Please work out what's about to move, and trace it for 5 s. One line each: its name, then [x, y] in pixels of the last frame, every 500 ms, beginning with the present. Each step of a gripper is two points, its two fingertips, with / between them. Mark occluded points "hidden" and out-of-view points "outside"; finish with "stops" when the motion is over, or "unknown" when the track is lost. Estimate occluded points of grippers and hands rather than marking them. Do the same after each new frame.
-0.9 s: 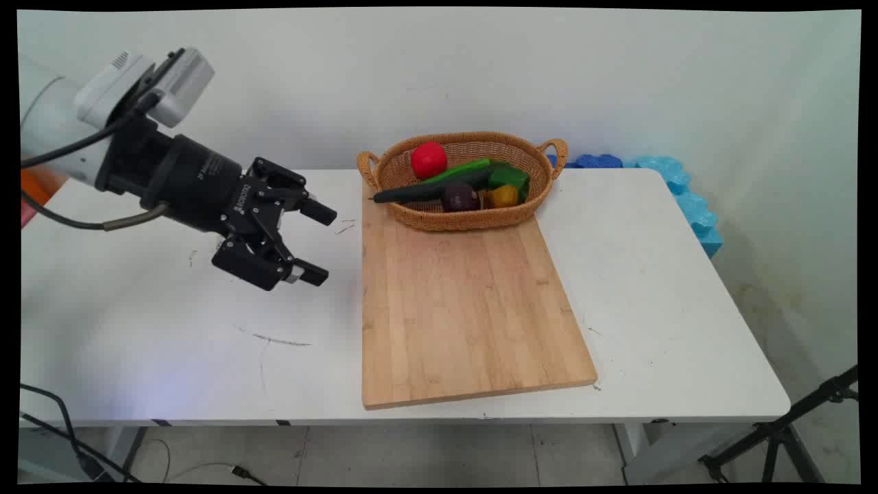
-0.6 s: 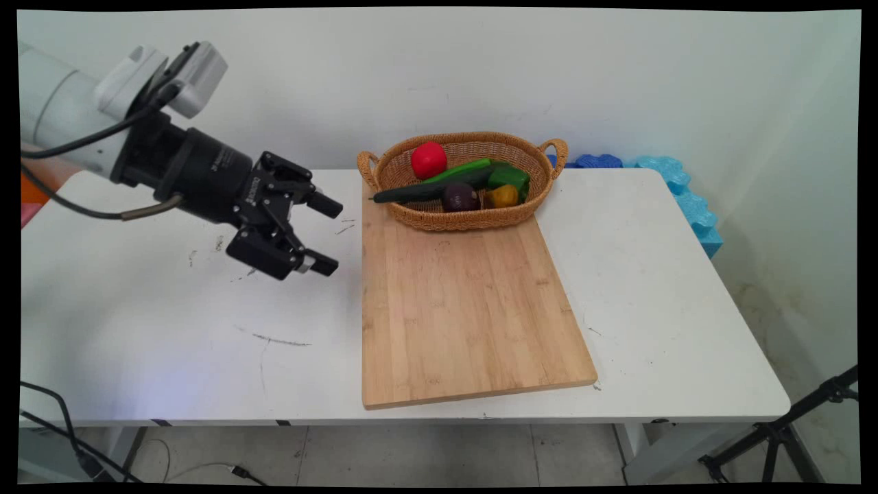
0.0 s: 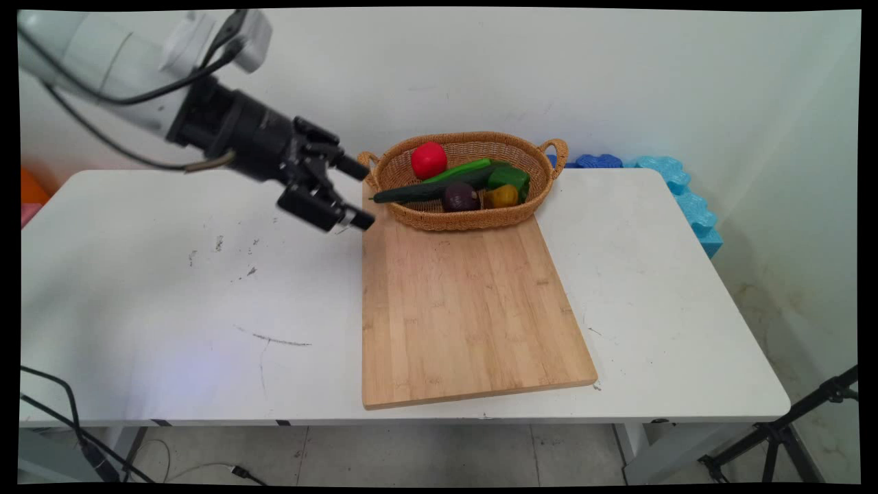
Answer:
dark green cucumber: [442, 185] [442, 185] [442, 185] [442, 185] [442, 185] [442, 185] [442, 185] [445, 176] [449, 158] [449, 137] [437, 167]
black two-finger gripper: [366, 174]/[370, 224] [391, 129]/[405, 169] [411, 121]/[424, 144] [418, 134]/[426, 149] [422, 153]/[426, 167] [426, 170]/[433, 187] [429, 179]/[434, 193] [429, 172]/[433, 184] [428, 155]/[431, 165] [423, 133]/[418, 145] [405, 161]/[397, 175]

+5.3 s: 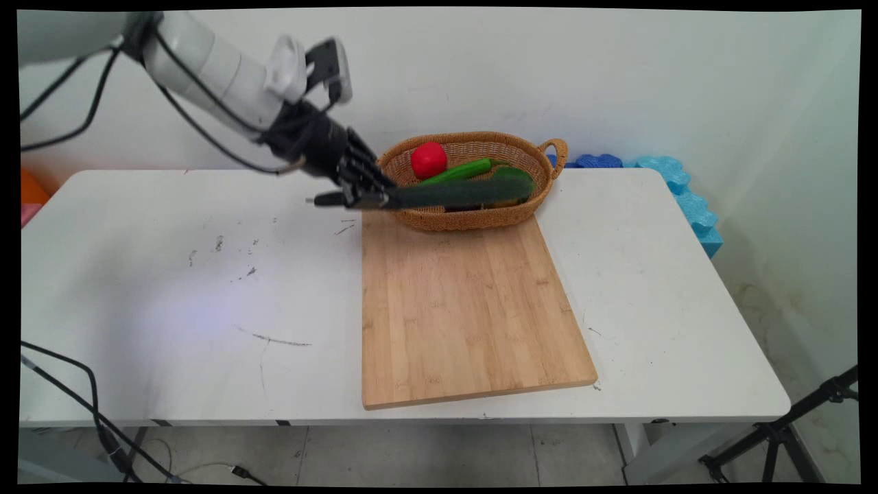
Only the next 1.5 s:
dark green cucumber: [427, 196] [427, 245] [434, 260] [440, 266]
black two-finger gripper: [394, 189]/[386, 204] [396, 238]/[390, 255] [405, 251]/[405, 270] [410, 252]/[410, 279]

